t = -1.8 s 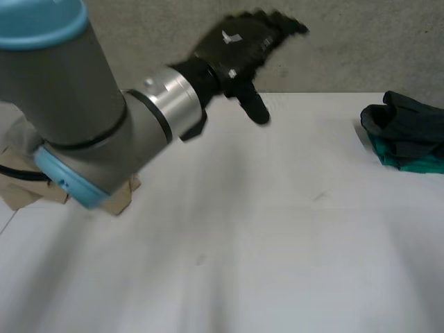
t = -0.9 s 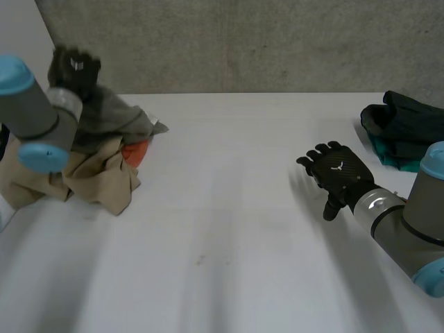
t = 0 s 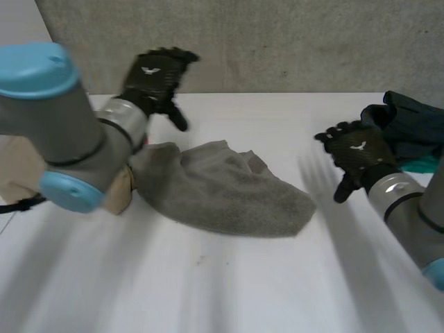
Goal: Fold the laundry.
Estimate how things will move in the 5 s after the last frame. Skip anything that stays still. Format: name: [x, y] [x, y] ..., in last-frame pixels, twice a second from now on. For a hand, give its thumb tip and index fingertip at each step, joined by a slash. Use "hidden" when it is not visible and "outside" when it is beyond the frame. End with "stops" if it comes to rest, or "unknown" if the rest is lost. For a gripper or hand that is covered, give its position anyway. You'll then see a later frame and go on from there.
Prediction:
gray towel: [219, 191] [214, 190] [246, 187] [252, 183] [250, 179] [266, 169] [267, 191] [256, 193] [255, 188] [262, 165] [261, 118]
khaki shorts: [69, 163] [73, 158] [73, 152] [72, 151] [71, 151] [71, 151] [71, 151] [71, 151] [71, 151] [71, 153] [70, 158]
left robot hand: [184, 128]/[197, 58] [111, 177]/[125, 136] [97, 167]/[105, 139] [119, 174]/[132, 134] [149, 185]/[170, 127] [199, 219]/[212, 176] [189, 206]/[205, 173] [177, 192]/[192, 161] [170, 188]/[186, 155] [147, 165]/[164, 132] [155, 103]/[165, 74]
right robot hand: [339, 200]/[317, 137] [271, 223]/[250, 190] [315, 203]/[299, 174] [325, 180]/[306, 150] [323, 158]/[300, 125] [299, 127]/[279, 86] [310, 123]/[287, 68] [334, 210]/[320, 154] [351, 230]/[337, 191] [416, 126]/[397, 95] [386, 96]/[373, 62]

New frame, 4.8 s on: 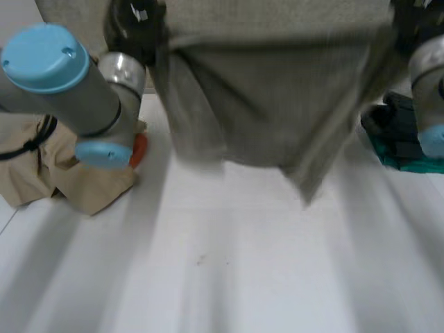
gray towel: [267, 101] [251, 145] [241, 170] [239, 176] [248, 159] [266, 190] [260, 210] [259, 174] [259, 49] [257, 152] [263, 225]
left robot hand: [154, 59]/[164, 31] [157, 168]/[167, 139] [124, 236]/[143, 187] [127, 245]/[144, 195] [112, 193]/[122, 162] [113, 214]/[131, 178] [114, 245]/[133, 214] [109, 255]/[128, 222] outside [129, 175]/[142, 143] [97, 281]/[128, 239]
right robot hand: [404, 52]/[394, 17] [357, 162]/[341, 129] [358, 192]/[342, 161] [358, 205]/[340, 172] [394, 181]/[374, 151] [434, 162]/[409, 133] [407, 201]/[381, 172] [402, 203]/[377, 173] outside [392, 172]/[374, 148] [432, 234]/[405, 209]

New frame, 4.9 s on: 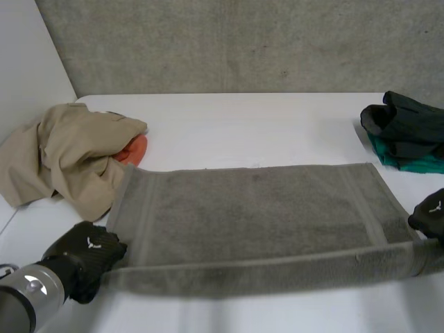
gray towel: [264, 229] [261, 210] [260, 198] [266, 199] [288, 204] [296, 212] [278, 214] [276, 217] [267, 219] [266, 219] [264, 217]
left robot hand: [89, 297]/[122, 255] [128, 217]/[151, 176] [151, 177]/[170, 128] [151, 193]/[173, 132] [149, 195]/[172, 133] [150, 195]/[173, 130] [162, 199]/[186, 133] [193, 195]/[217, 128] [255, 184]/[278, 112] [254, 183]/[289, 114] [255, 183]/[300, 115]
right robot hand: [441, 246]/[412, 223] [394, 183]/[376, 151] [382, 179]/[365, 140] [417, 222]/[398, 187] [406, 192]/[386, 162] [333, 189]/[301, 146] [305, 217]/[277, 168] [326, 200]/[312, 149] [313, 198]/[300, 128] [302, 232]/[278, 167] [292, 255]/[260, 195]

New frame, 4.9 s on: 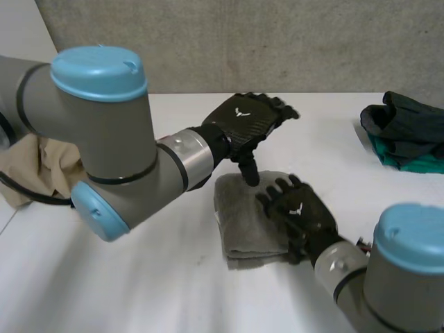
gray towel: [265, 219] [258, 206] [318, 136] [415, 57] [415, 92] [415, 113] stops
khaki shorts: [70, 159] [70, 159] [70, 159] [70, 159] [70, 159] [70, 159] [72, 150] [130, 162] [243, 213] [248, 216] [247, 203]
left robot hand: [253, 183]/[297, 116] [262, 182]/[312, 112] [268, 159]/[322, 80] [272, 126]/[326, 34] [277, 126]/[329, 31] [188, 134]/[224, 55] [61, 124]/[72, 80] [129, 119]/[141, 86] [221, 190]/[239, 144] [194, 223]/[210, 160] [208, 205]/[218, 160]
right robot hand: [293, 260]/[259, 197] [288, 232]/[263, 187] [348, 153]/[336, 123] [443, 59]/[443, 38] outside outside [335, 200]/[306, 140] [353, 211]/[328, 152] [374, 202]/[354, 141] [344, 210]/[311, 154] [344, 180]/[316, 143]

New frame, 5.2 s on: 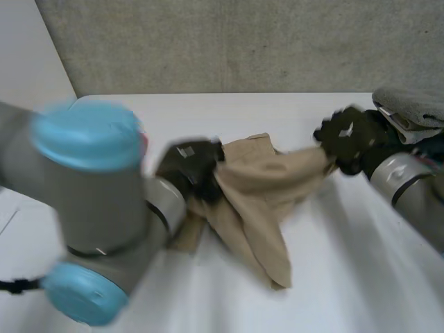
khaki shorts: [246, 198] [240, 109] [229, 67] [227, 130] [228, 174] [226, 168] [223, 146] [226, 166] [230, 185] [233, 204] [233, 217]
left robot hand: [214, 198]/[221, 160] [182, 84]/[191, 60] [165, 58]/[179, 29] [161, 149]/[180, 108] [152, 230]/[174, 186] [149, 214]/[167, 177] [122, 150]/[139, 118] [123, 204]/[148, 169] [124, 258]/[156, 221] [127, 295]/[163, 256] [136, 260]/[164, 226]
right robot hand: [343, 169]/[318, 139] [332, 81]/[316, 54] [313, 86]/[297, 51] [305, 169]/[285, 134] [303, 213]/[282, 182] [308, 206]/[285, 174] [333, 162]/[304, 131] [334, 191]/[304, 161] [334, 220]/[305, 191] [335, 245]/[306, 218] [337, 258]/[308, 231]

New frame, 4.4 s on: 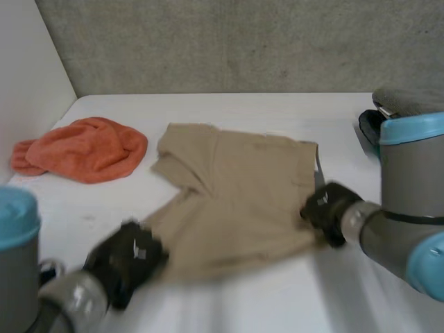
khaki shorts: [232, 201] [233, 214] [234, 227] [234, 232] [234, 232] [233, 234] [233, 234] [236, 235] [246, 220] [249, 192] [266, 197]
left robot hand: [125, 302]/[163, 262] [134, 267]/[164, 232] [143, 232]/[165, 202] [152, 215]/[169, 189] [154, 212]/[170, 188] [133, 228]/[153, 198] [138, 270]/[162, 234] [142, 309]/[175, 267] [158, 254]/[192, 214] [183, 153]/[200, 108] [184, 166]/[206, 101]
right robot hand: [334, 243]/[305, 215] [337, 256]/[308, 228] [339, 268]/[310, 242] [341, 276]/[311, 249] [341, 280]/[311, 252] [340, 279]/[310, 251] [341, 278]/[311, 250] [343, 280]/[315, 250] [335, 234]/[315, 203] [327, 185]/[311, 143] [365, 221]/[345, 173]

